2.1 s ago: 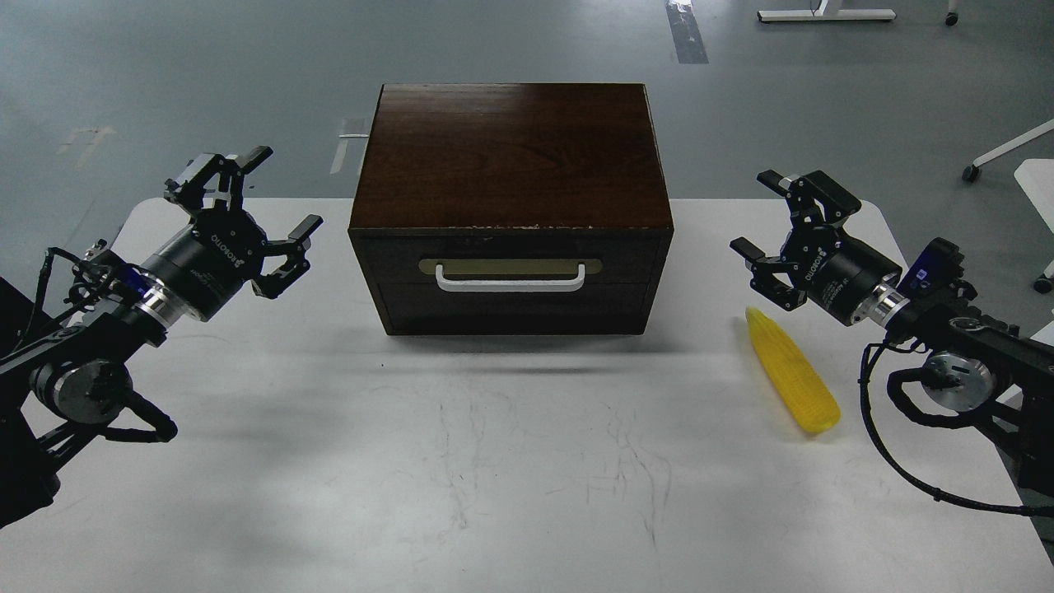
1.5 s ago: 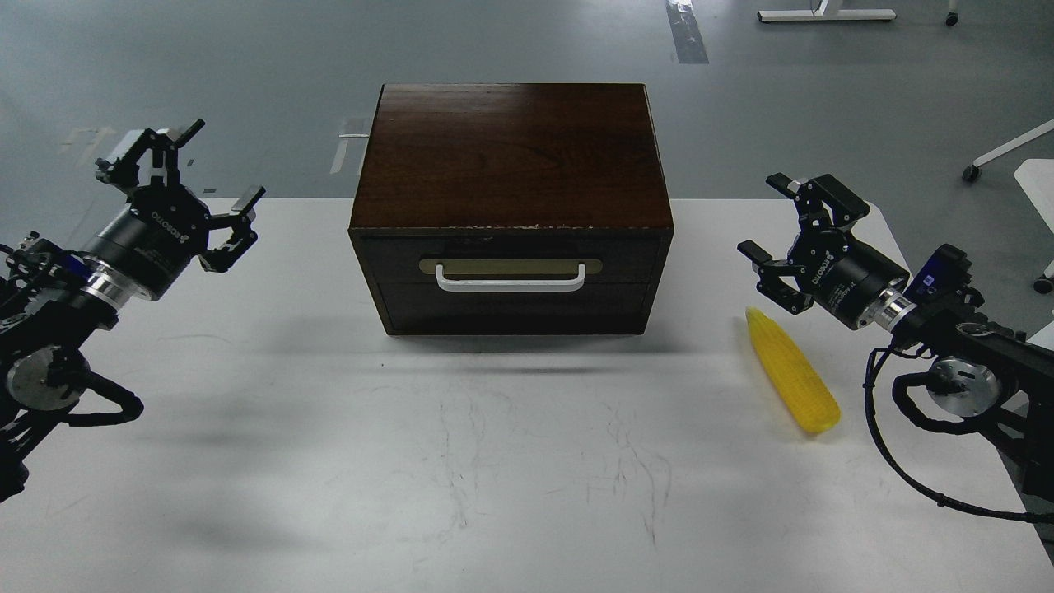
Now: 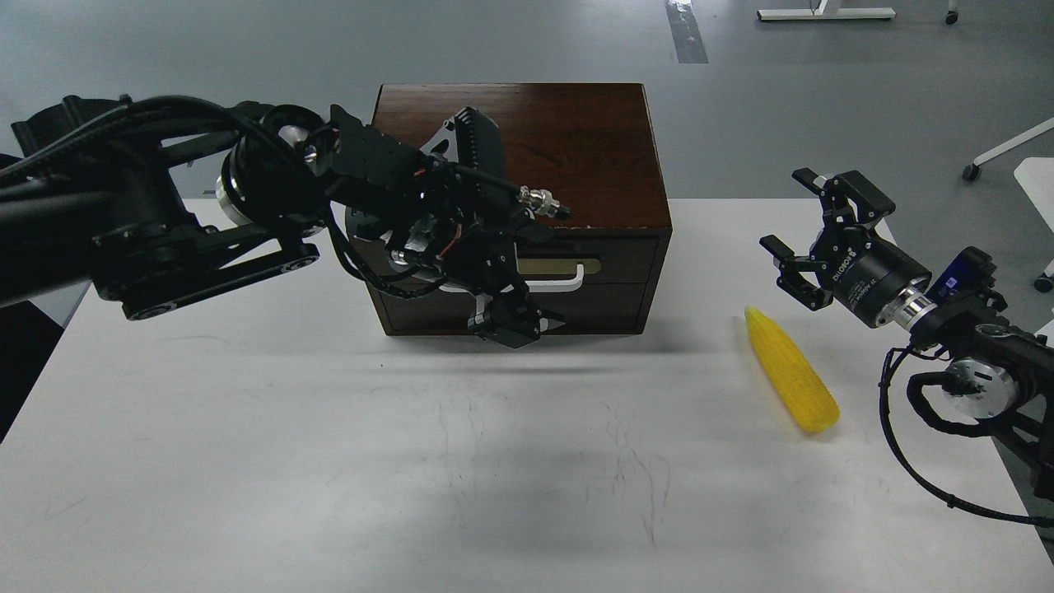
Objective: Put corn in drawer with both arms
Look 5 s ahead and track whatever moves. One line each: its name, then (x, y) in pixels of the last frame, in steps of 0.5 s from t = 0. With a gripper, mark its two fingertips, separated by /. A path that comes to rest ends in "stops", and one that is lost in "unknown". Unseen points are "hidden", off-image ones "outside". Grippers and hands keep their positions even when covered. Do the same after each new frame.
wooden drawer with white handle: (511, 254) (511, 254) (511, 254) (511, 254) (511, 255) (511, 268) (511, 278) (511, 288) (511, 294) stops
robot's left gripper: (557, 320)/(547, 241) (556, 336)/(549, 260) (542, 339)/(535, 266) (535, 347)/(527, 276) (524, 359)/(517, 288) (523, 396)/(523, 321) (532, 419)/(536, 341) (525, 445)/(533, 365) (520, 456)/(529, 375) (515, 448)/(527, 367) (478, 450)/(496, 372)

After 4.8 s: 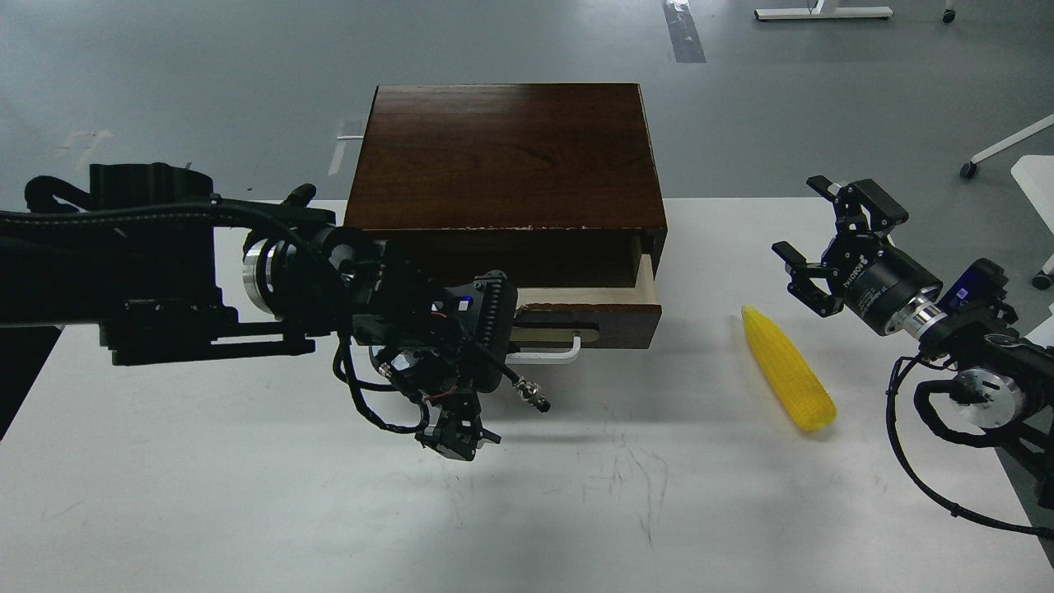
yellow corn cob: (794, 372) (794, 372) (794, 372) (794, 372) (794, 372) (794, 372) (794, 372) (794, 372) (794, 372) (789, 372) (789, 335)
robot's left gripper: (491, 451)/(508, 371) (489, 442)/(513, 364) (499, 435)/(525, 357) (505, 421)/(533, 340) (578, 349)/(568, 258) outside/(484, 66) (308, 13)/(358, 94) (291, 29)/(347, 105) stops
robot's right gripper: (816, 183)/(781, 243) (817, 181)/(782, 242) (818, 180)/(783, 241) (819, 183)/(783, 244) (834, 177)/(797, 237) (892, 162)/(851, 226) (921, 170)/(896, 235) (849, 289)/(891, 307) (796, 357)/(842, 354) (782, 385)/(788, 384) (793, 342)/(793, 342)

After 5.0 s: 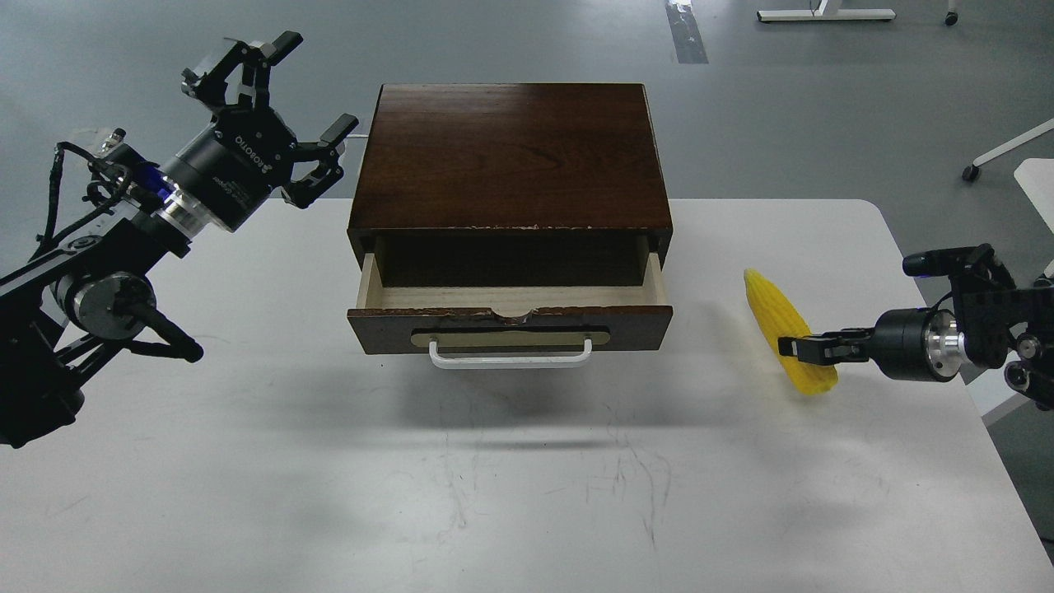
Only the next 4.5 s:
yellow corn cob: (789, 334) (702, 104) (517, 182) (495, 226) (514, 262) (518, 267) (524, 274) (528, 286) stops
robot's left gripper: (288, 28)/(344, 105) (289, 27)/(345, 103) (277, 18)/(335, 96) (268, 12)/(326, 91) (261, 10)/(320, 89) (259, 9)/(318, 89) (259, 9)/(318, 89) (255, 4)/(316, 83) (261, 6)/(322, 85) (293, 21)/(351, 98)
robot's right gripper: (793, 338)/(793, 338) (724, 131)/(727, 129) (527, 188)/(528, 184) (537, 255)/(537, 251) (554, 287)/(554, 253) (557, 293)/(557, 252) (559, 297)/(558, 246) (550, 279)/(553, 223) (534, 51)/(587, 34) outside/(757, 49)

